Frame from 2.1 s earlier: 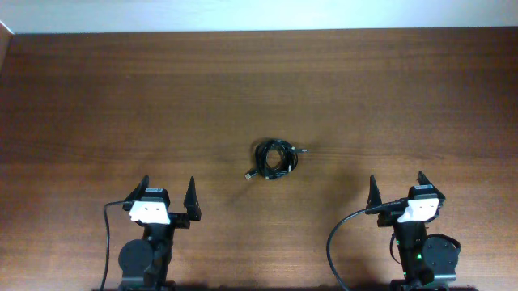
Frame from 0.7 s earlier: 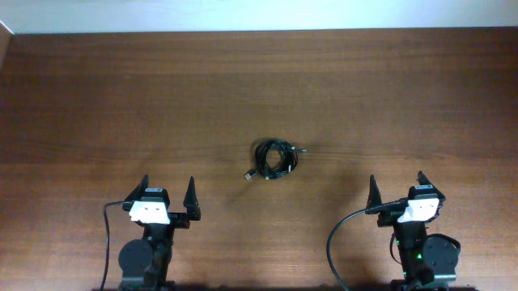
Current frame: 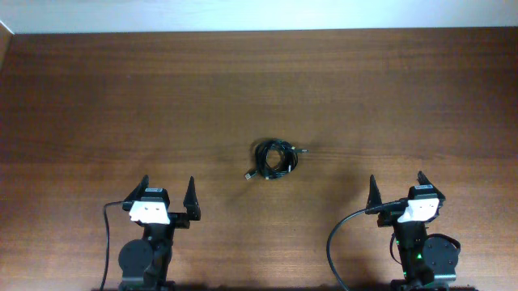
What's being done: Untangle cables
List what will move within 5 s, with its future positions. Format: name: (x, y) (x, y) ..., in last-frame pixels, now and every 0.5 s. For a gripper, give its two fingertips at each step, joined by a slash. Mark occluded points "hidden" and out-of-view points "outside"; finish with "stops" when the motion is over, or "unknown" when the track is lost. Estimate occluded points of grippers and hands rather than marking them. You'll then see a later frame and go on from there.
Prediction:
robot's left gripper: (147, 177)/(190, 178) (147, 177)/(189, 177) (147, 177)/(189, 177) (146, 177)/(189, 177) (146, 177)/(189, 177) (147, 177)/(189, 177) (187, 176)/(225, 207) (190, 175)/(223, 174) stops
robot's right gripper: (374, 176)/(418, 173) (340, 218)/(367, 179) (379, 181)/(423, 153) (378, 166)/(411, 173) (329, 157)/(377, 149) (289, 173)/(330, 168) (279, 176)/(320, 167) (304, 136)/(347, 139) (279, 151)/(298, 151) (261, 141)/(273, 143) (264, 151)/(264, 151)

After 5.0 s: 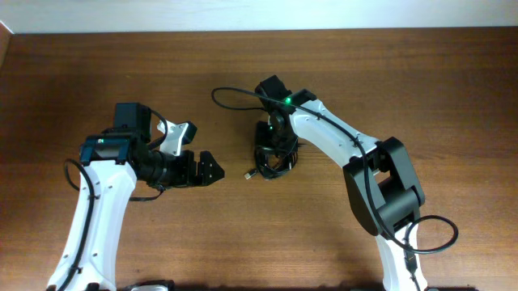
tangled black cable bundle: (276, 159) (263, 160) (252, 167) (245, 176) (251, 185) (268, 195) (267, 193) (263, 201) (252, 197) (243, 189) (236, 181)
robot's left gripper: (191, 179)/(223, 174) (191, 176)/(223, 172) (205, 195)/(231, 173) (205, 183)/(230, 168) (228, 180)/(230, 179) (209, 191)/(238, 172) (240, 194)/(264, 173) (254, 192)/(265, 183) (236, 180)/(237, 180) (220, 181)/(221, 180) (206, 181)/(242, 162)
robot's right gripper: (264, 151)/(264, 151) (259, 134)/(260, 134) (253, 149)/(253, 149) (242, 157)/(242, 157) (243, 160)/(243, 160) (264, 152)/(264, 152) (264, 153)/(264, 153) (263, 153)/(263, 152) (271, 155)/(271, 155) (307, 137)/(341, 133) (286, 162)/(324, 159)

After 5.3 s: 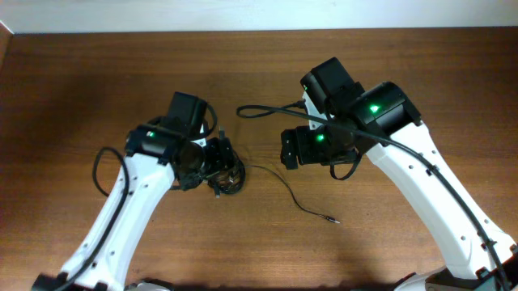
tangled black cable bundle: (231, 176) (233, 172) (242, 151) (239, 120) (247, 130) (256, 141) (235, 133) (212, 128) (267, 112) (291, 118) (277, 134)
robot's left gripper: (204, 177)/(235, 163) (216, 184)/(235, 178) (230, 155)/(230, 155) (221, 107)/(221, 107) (215, 95)/(215, 95) (227, 79)/(228, 79) (228, 76)/(228, 76) (240, 83)/(240, 83) (199, 105)/(199, 104) (179, 139)/(223, 116) (198, 137)/(241, 121)
robot's right gripper: (283, 159)/(322, 155) (281, 156)/(320, 152) (276, 158)/(316, 155) (276, 158)/(316, 155) (250, 152)/(286, 151) (234, 133)/(267, 132) (238, 137)/(265, 136) (211, 133)/(240, 135) (295, 135)/(295, 135) (272, 149)/(273, 149) (291, 155)/(291, 155)

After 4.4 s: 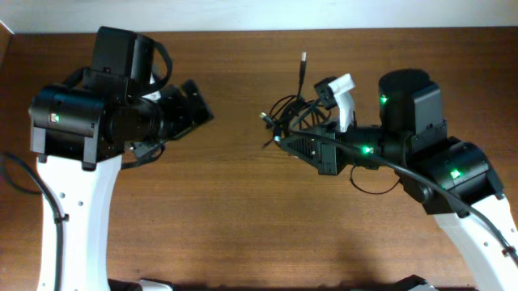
tangled black cable bundle: (294, 116) (278, 126) (275, 167) (281, 201) (286, 219) (285, 219) (278, 193) (243, 168) (256, 162) (258, 167) (268, 157)
robot's left gripper: (163, 139)/(206, 110) (199, 137)/(241, 121) (192, 134)/(235, 117) (185, 132)/(230, 115) (185, 132)/(229, 115) (184, 132)/(229, 115) (183, 132)/(228, 115) (186, 136)/(227, 117) (223, 140)/(249, 130) (239, 134)/(239, 134) (238, 147)/(272, 132)
robot's right gripper: (283, 143)/(283, 143) (275, 151)/(275, 151) (291, 171)/(291, 171) (275, 183)/(283, 181) (294, 200)/(332, 194) (289, 222)/(301, 223) (284, 211)/(285, 211) (245, 156)/(245, 156) (248, 141)/(248, 141) (251, 139)/(251, 138) (273, 126)/(274, 126)

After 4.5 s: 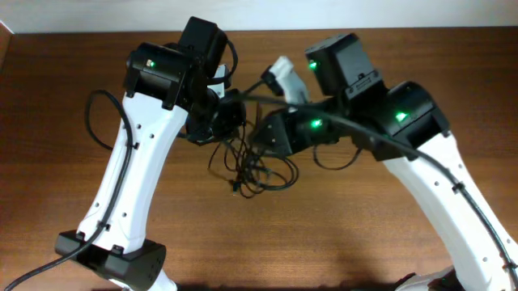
tangled black cable bundle: (258, 167) (268, 157) (278, 148) (299, 145) (292, 145) (288, 148) (290, 150) (291, 153) (293, 155) (284, 137) (278, 137)
robot's left gripper: (239, 134)/(239, 134) (238, 147)/(272, 132) (255, 136)/(267, 132) (226, 138)/(227, 137) (237, 132)/(264, 118) (257, 131)/(283, 120) (247, 144)/(251, 143) (239, 133)/(240, 133) (270, 126)/(271, 125) (232, 129)/(251, 125) (259, 126)/(289, 119)
robot's right gripper: (251, 139)/(251, 138) (273, 126)/(274, 126) (261, 125)/(261, 125) (296, 117)/(296, 117) (284, 125)/(284, 125) (276, 123)/(277, 123) (313, 135)/(313, 135) (341, 147)/(349, 147) (289, 144)/(308, 145) (296, 124)/(297, 124) (290, 118)/(291, 118)

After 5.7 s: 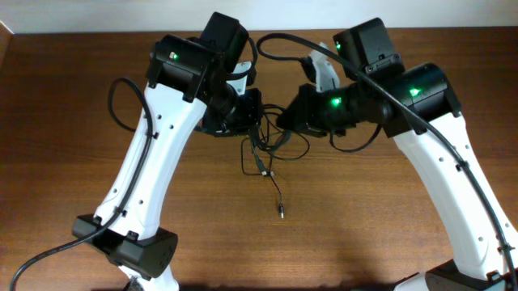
tangled black cable bundle: (270, 144) (263, 155) (255, 166) (248, 175) (255, 170) (270, 163) (277, 176) (284, 190) (290, 201) stops
robot's left gripper: (251, 131)/(256, 130) (251, 132)/(258, 130) (215, 134)/(238, 129) (219, 160)/(236, 157) (229, 167)/(229, 167) (260, 113)/(260, 113) (283, 132)/(283, 132) (252, 111)/(252, 111) (173, 112)/(173, 112) (158, 122)/(158, 122) (161, 125)/(161, 125)
robot's right gripper: (279, 122)/(279, 122) (328, 127)/(331, 128) (328, 119)/(359, 129) (327, 122)/(359, 131) (327, 121)/(358, 130) (298, 121)/(329, 128) (286, 128)/(319, 135) (278, 143)/(317, 149) (303, 132)/(338, 134) (268, 185)/(296, 163) (280, 200)/(281, 199)

